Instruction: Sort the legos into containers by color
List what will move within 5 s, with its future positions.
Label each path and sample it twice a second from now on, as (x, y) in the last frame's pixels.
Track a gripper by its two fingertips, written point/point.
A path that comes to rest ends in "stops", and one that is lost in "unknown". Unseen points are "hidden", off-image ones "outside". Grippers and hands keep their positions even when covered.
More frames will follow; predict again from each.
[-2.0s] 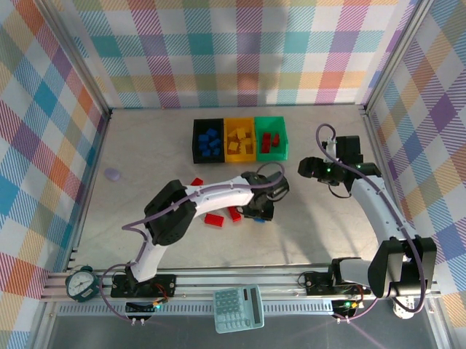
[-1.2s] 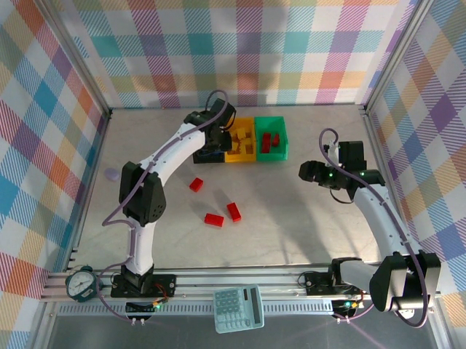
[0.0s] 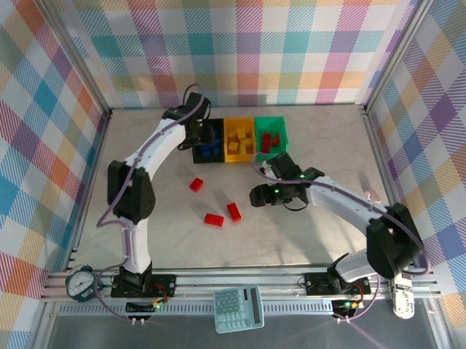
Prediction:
long red lego brick: (234, 212) (234, 212) (235, 212) (242, 195) (256, 160) (266, 136) stops
robot's left gripper: (193, 142)/(208, 140) (170, 174)/(186, 170) (165, 180)/(182, 175) (166, 184)/(183, 180) (168, 186)/(185, 182) (169, 186)/(187, 182) (175, 185)/(195, 183) (186, 182)/(204, 184) (190, 185)/(202, 187) (195, 186)/(201, 187) (223, 153)/(229, 154)
robot's right gripper: (253, 201)/(268, 198) (225, 211)/(239, 205) (229, 214)/(239, 210) (236, 207)/(242, 204) (258, 149)/(265, 147) (261, 131)/(270, 130) (264, 144)/(279, 142) (277, 166)/(294, 164) (281, 169)/(298, 168) (283, 168)/(300, 167) (287, 178)/(305, 178)

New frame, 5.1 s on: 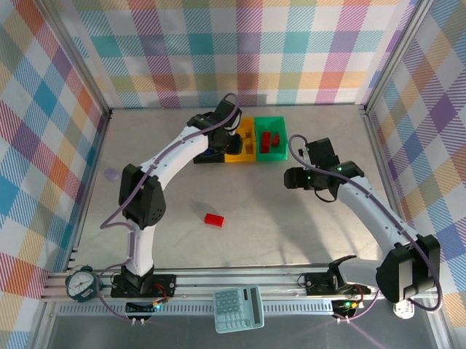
long red lego brick: (214, 220) (214, 220) (214, 220) (214, 220) (214, 220) (214, 220) hidden hidden hidden (252, 153) hidden
robot's left gripper: (231, 148)/(237, 149) (262, 138)/(268, 138) (266, 129)/(279, 129) (257, 131)/(272, 132) (196, 138)/(212, 135) (161, 165)/(178, 160) (160, 170)/(176, 164) (159, 172)/(175, 167) (160, 172)/(176, 167) (163, 169)/(179, 163) (170, 170)/(186, 166)
robot's right gripper: (289, 180)/(306, 179) (290, 186)/(307, 187) (291, 192)/(308, 193) (280, 197)/(298, 197) (239, 208)/(253, 199) (214, 225)/(223, 212) (209, 225)/(218, 213) (212, 223)/(219, 213) (218, 215)/(223, 210) (241, 174)/(247, 170) (263, 132)/(269, 130)

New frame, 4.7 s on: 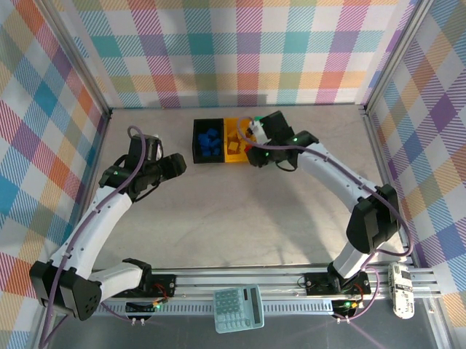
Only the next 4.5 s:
long red lego brick: (252, 153) hidden hidden (262, 136) stops
robot's left gripper: (165, 169)/(181, 164) (167, 171)/(183, 166) (164, 174)/(180, 169) (162, 174)/(181, 169) (161, 159)/(185, 153) (150, 133)/(179, 127) (128, 176)/(155, 168) (134, 176)/(159, 169) (146, 177)/(170, 174) (149, 172)/(173, 170)
robot's right gripper: (251, 157)/(257, 154) (265, 127)/(271, 126) (262, 128)/(270, 127) (262, 132)/(278, 132) (278, 138)/(302, 138) (306, 140)/(331, 143) (313, 160)/(337, 165) (313, 164)/(337, 167) (304, 176)/(326, 175) (304, 172)/(326, 170)

